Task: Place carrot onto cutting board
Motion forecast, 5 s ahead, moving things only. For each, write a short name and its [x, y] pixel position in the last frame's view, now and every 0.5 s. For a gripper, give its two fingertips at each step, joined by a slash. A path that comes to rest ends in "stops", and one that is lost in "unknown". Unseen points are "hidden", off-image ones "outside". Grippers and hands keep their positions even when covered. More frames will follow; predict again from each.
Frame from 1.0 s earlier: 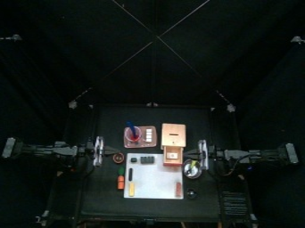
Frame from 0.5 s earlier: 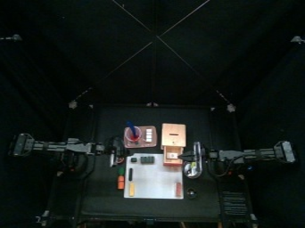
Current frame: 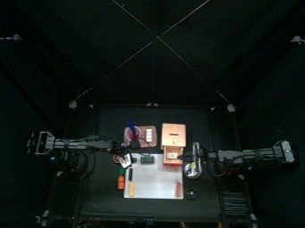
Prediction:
orange toy carrot: [121, 179] [121, 179] [121, 179] [121, 179] [120, 179] [127, 177] [141, 176] [151, 179] [154, 181] stops
robot's left gripper: [134, 161]/[134, 161] [124, 165]/[128, 168] [115, 173]/[124, 178] [115, 181]/[125, 184] [115, 181]/[124, 184] [124, 178]/[132, 180] [140, 178]/[148, 180] [150, 181]/[159, 184] stops

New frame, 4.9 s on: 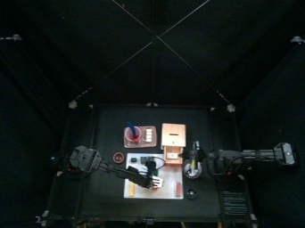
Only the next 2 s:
robot's left gripper: [151, 182]/[161, 184] [154, 179]/[163, 183] [148, 171]/[152, 181] [134, 161]/[133, 172] [127, 158]/[124, 169]

